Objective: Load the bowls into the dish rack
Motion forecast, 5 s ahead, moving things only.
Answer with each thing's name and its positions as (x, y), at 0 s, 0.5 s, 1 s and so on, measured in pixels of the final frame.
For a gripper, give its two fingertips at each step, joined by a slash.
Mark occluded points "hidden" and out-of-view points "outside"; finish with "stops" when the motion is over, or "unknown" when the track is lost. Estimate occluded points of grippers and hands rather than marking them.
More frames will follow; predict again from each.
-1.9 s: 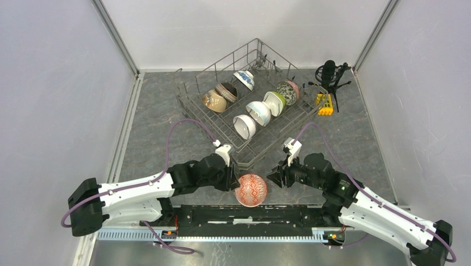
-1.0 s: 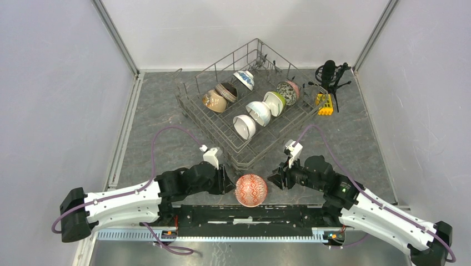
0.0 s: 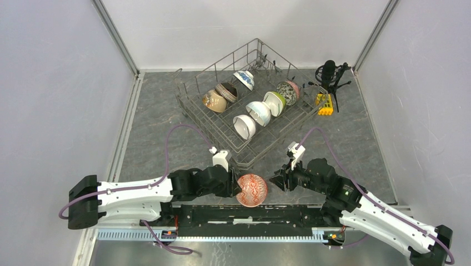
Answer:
red and blue patterned bowl: (251, 190) (252, 191) (252, 192) (252, 191) (251, 191) (252, 192) (252, 194) (251, 194) (247, 190) (240, 187) (237, 183)
robot's left gripper: (234, 188)/(241, 189) (237, 188)/(238, 188) (238, 187)/(238, 187) (236, 185)/(236, 185) (236, 184)/(236, 184) (237, 188)/(237, 188) (234, 185)/(243, 187) (237, 185)/(243, 186) (238, 186)/(238, 186) (230, 184)/(230, 184) (231, 178)/(231, 178)
robot's right gripper: (269, 179)/(274, 174) (270, 179)/(274, 174) (269, 179)/(273, 174) (264, 186)/(269, 179) (260, 190)/(265, 183) (263, 180)/(263, 180) (260, 184)/(260, 184) (260, 181)/(260, 181) (255, 176)/(256, 176) (247, 189)/(258, 174) (243, 193)/(252, 177)

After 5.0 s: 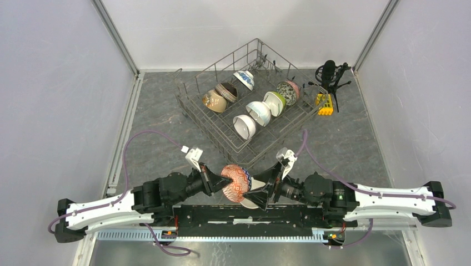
red and blue patterned bowl: (237, 183) (236, 179) (235, 176) (234, 174) (235, 173) (239, 159) (248, 121) (251, 72) (254, 52) (258, 57) (258, 59)
robot's left gripper: (231, 178)/(231, 178) (232, 174)/(232, 174) (231, 171)/(231, 171) (230, 169)/(230, 169) (227, 168)/(233, 170) (219, 161)/(230, 164) (209, 146)/(222, 155) (200, 146)/(216, 159) (208, 147)/(227, 162) (208, 138)/(227, 148) (207, 137)/(226, 145)
robot's right gripper: (243, 193)/(253, 177) (239, 189)/(246, 175) (233, 184)/(241, 172) (235, 180)/(241, 171) (235, 180)/(242, 170) (239, 167)/(248, 156) (244, 123)/(260, 115) (246, 82)/(261, 74) (252, 62)/(263, 52) (259, 67)/(269, 56) (260, 65)/(268, 54)

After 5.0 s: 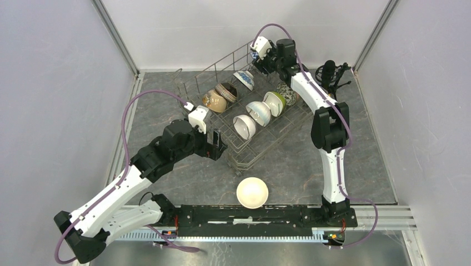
red and blue patterned bowl: (258, 59) (258, 62) (258, 63) (259, 64) (260, 67) (260, 68) stops
robot's left gripper: (207, 137)/(226, 146) (206, 136)/(225, 144) (207, 136)/(225, 144) (207, 135)/(225, 143) (207, 135)/(225, 143) (205, 137)/(223, 144) (203, 135)/(222, 140) (207, 127)/(226, 127) (215, 125)/(227, 124) (218, 126)/(221, 125) (209, 125)/(213, 125)
robot's right gripper: (260, 66)/(268, 54) (260, 69)/(268, 58) (259, 70)/(267, 59) (258, 70)/(269, 57) (259, 66)/(272, 52) (259, 52)/(275, 39) (257, 95)/(269, 81) (277, 115)/(291, 106) (290, 119)/(306, 113) (295, 120)/(312, 114) (295, 117)/(313, 111)

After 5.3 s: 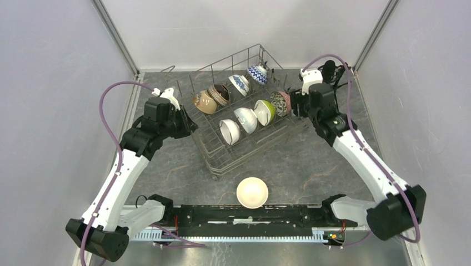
red and blue patterned bowl: (258, 74) (256, 78) (255, 79) (260, 83) (269, 85) (275, 84) stops
tan glazed bowl: (205, 102) (202, 104) (201, 104) (203, 104) (209, 99) (213, 95) stops
dark brown patterned bowl: (219, 94) (216, 96) (215, 97) (218, 98) (225, 95) (230, 91) stops
white bowl with blue flowers: (239, 85) (236, 87) (235, 88) (240, 90) (247, 90) (253, 88) stops
pale blue bowl: (247, 120) (242, 123) (240, 124) (239, 127) (241, 126) (243, 123) stops
lime green bowl: (265, 112) (261, 116) (260, 118) (260, 122) (263, 123) (266, 122) stops
pink floral bowl: (281, 104) (278, 107) (277, 109) (279, 115) (283, 119) (286, 119) stops
robot's left gripper: (193, 127)/(196, 126) (178, 123)/(178, 123) (172, 124)/(186, 122) (179, 128)/(191, 126) (184, 123)/(185, 123) (187, 111)/(187, 111) (179, 105)/(196, 102) (171, 108)/(193, 106) (181, 134)/(201, 135) (203, 164)/(220, 169) (206, 181)/(223, 183)
robot's right gripper: (295, 104)/(313, 100) (292, 92)/(304, 90) (295, 96)/(296, 95) (297, 101)/(297, 101) (305, 112)/(305, 112) (307, 108)/(307, 108) (305, 104)/(317, 105) (301, 101)/(318, 99) (285, 137)/(298, 129) (272, 170)/(281, 162) (266, 187)/(274, 179)

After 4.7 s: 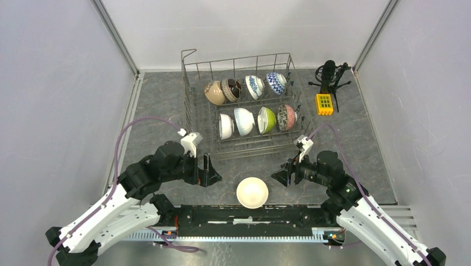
plain cream bowl: (252, 193) (252, 193) (252, 193) (254, 195) (252, 198) (242, 196) (239, 195) (238, 195) stops
robot's left gripper: (204, 173)/(221, 178) (207, 182)/(223, 184) (208, 182)/(223, 185) (210, 182)/(226, 184) (214, 182)/(230, 184) (221, 182)/(235, 185) (228, 187)/(231, 188) (229, 192)/(229, 192) (226, 191)/(226, 191) stops
robot's right gripper: (271, 175)/(280, 167) (263, 193)/(272, 184) (260, 186)/(267, 181) (262, 185)/(263, 185) (261, 186)/(261, 186) (250, 181)/(250, 181) (245, 181)/(245, 181) (240, 184)/(243, 179) (230, 199)/(233, 187) (237, 221)/(235, 209) (235, 217)/(233, 207)

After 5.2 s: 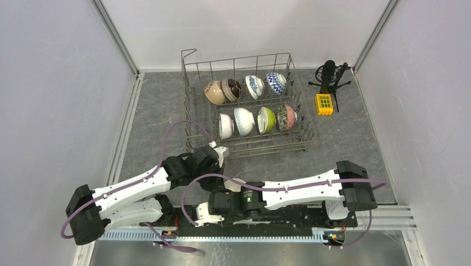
plain cream bowl: (235, 194) (235, 194) (241, 193) (242, 166) (232, 106) (220, 91) (208, 77) (201, 86) (198, 95) (198, 101) (199, 104)
robot's left gripper: (224, 191)/(224, 191) (222, 187)/(229, 189) (219, 172)/(235, 180) (192, 143)/(210, 150) (164, 138)/(185, 144) (162, 140)/(184, 145) (166, 142)/(188, 147) stops
robot's right gripper: (237, 212)/(236, 208) (236, 210)/(236, 210) (246, 213)/(246, 213) (244, 177)/(244, 177) (225, 108)/(225, 108) (213, 77)/(213, 77) (205, 78)/(205, 78) (199, 82)/(199, 82) (196, 94)/(196, 94) (198, 100)/(198, 100) (200, 103)/(200, 103)

